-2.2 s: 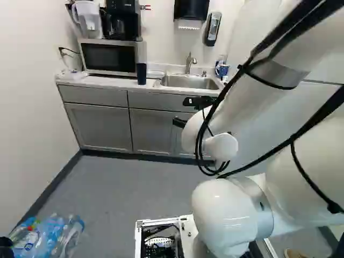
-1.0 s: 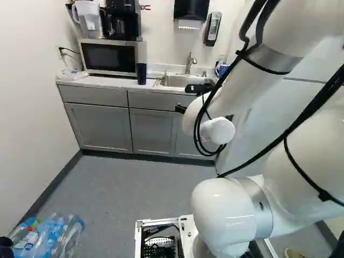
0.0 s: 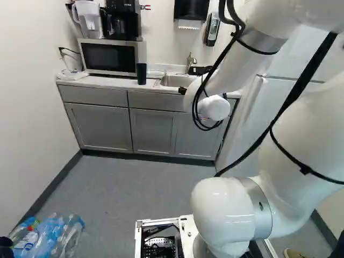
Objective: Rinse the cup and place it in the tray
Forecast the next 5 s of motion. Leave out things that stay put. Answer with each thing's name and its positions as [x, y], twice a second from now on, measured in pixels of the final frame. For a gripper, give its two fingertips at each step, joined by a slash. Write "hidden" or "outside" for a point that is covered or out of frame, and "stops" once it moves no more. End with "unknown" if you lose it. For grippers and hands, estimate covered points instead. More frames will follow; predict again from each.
robot gripper: [181, 87]/[209, 90] [181, 83]/[209, 85] [182, 78]/[209, 81] [182, 75]/[209, 77] [182, 72]/[209, 74] [182, 69]/[210, 71] [182, 67]/[210, 69] [182, 65]/[210, 67] [182, 64]/[210, 66] [182, 62]/[210, 65] [182, 60]/[211, 63]

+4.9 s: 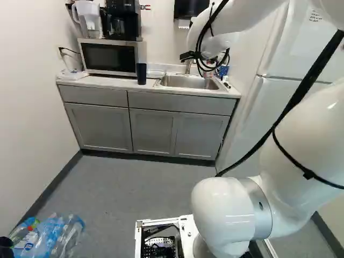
metal faucet lever: hidden [190, 56] [190, 56] [190, 56] [189, 56] [189, 56] [188, 56] [187, 56] [187, 56] [189, 57] [197, 57]
robot gripper: [182, 61]/[211, 63] [183, 56]/[211, 59] [183, 52]/[211, 54] stops

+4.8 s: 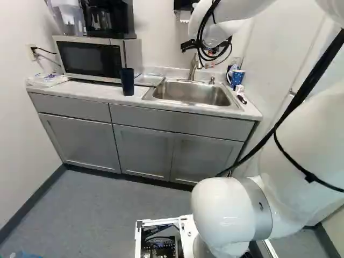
metal faucet lever: [195, 57] [200, 58] [201, 58] [202, 58] stops
robot gripper: [183, 52]/[211, 54] [183, 52]/[211, 54] [183, 52]/[211, 54] [183, 52]/[211, 54] [183, 52]/[211, 54] [183, 52]/[211, 54] [183, 52]/[210, 54] [182, 52]/[208, 55] [182, 54]/[206, 56] [182, 56]/[205, 58] [182, 57]/[204, 60]

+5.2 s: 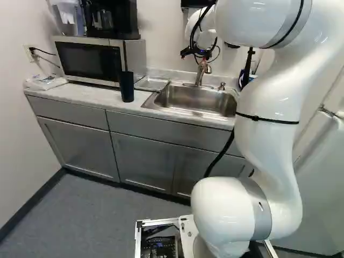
robot gripper: [182, 58]/[204, 60] [182, 56]/[204, 59] [182, 55]/[204, 58] [183, 53]/[204, 56] [183, 52]/[204, 55] [183, 52]/[204, 55] [183, 52]/[204, 55] [182, 52]/[203, 55] [177, 52]/[199, 55] [173, 57]/[197, 60] [174, 66]/[198, 69]

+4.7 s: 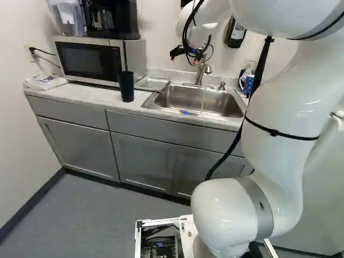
robot gripper: [173, 61]/[196, 63] [175, 70]/[199, 72] [179, 80]/[204, 82] [188, 85]/[215, 87] [193, 86]/[220, 89] [189, 86]/[215, 88] [180, 85]/[206, 86] [170, 84]/[196, 85] [161, 84]/[186, 84] [151, 84]/[177, 83] [142, 84]/[167, 82]

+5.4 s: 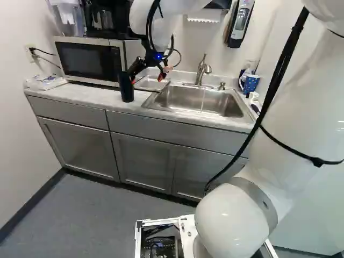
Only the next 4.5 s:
robot gripper: [133, 84]/[159, 81] [125, 85]/[150, 81] [124, 86]/[149, 82] [122, 87]/[147, 84] [120, 88]/[145, 86] [118, 89]/[143, 87] [116, 88]/[141, 87] stops

